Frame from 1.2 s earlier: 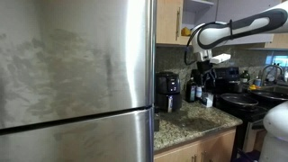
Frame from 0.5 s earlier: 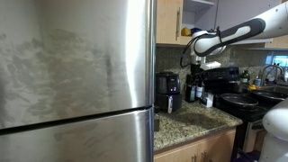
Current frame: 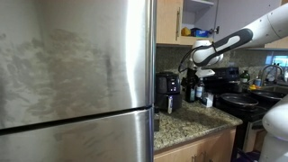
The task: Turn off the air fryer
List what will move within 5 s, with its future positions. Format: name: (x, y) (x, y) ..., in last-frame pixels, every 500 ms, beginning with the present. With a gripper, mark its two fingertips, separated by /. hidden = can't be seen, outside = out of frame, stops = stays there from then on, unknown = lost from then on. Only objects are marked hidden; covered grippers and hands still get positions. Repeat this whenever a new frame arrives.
gripper: (192, 88)/(184, 91) (187, 92)/(179, 94) (183, 91)/(176, 93) (179, 91)/(172, 93) (178, 89)/(171, 92) (178, 90)/(171, 92) (175, 92)/(168, 94) (174, 90)/(167, 92) stops

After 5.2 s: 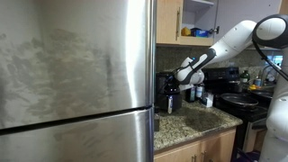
gripper: (172, 91)/(165, 93) (172, 89)/(166, 91) (172, 91)/(165, 92) (170, 92)/(163, 94) (169, 91)/(162, 92) (170, 90)/(163, 91) (173, 88)/(165, 89) (172, 90)/(164, 90) (171, 90)/(163, 90) (171, 90)/(163, 90) (177, 98)/(170, 99)

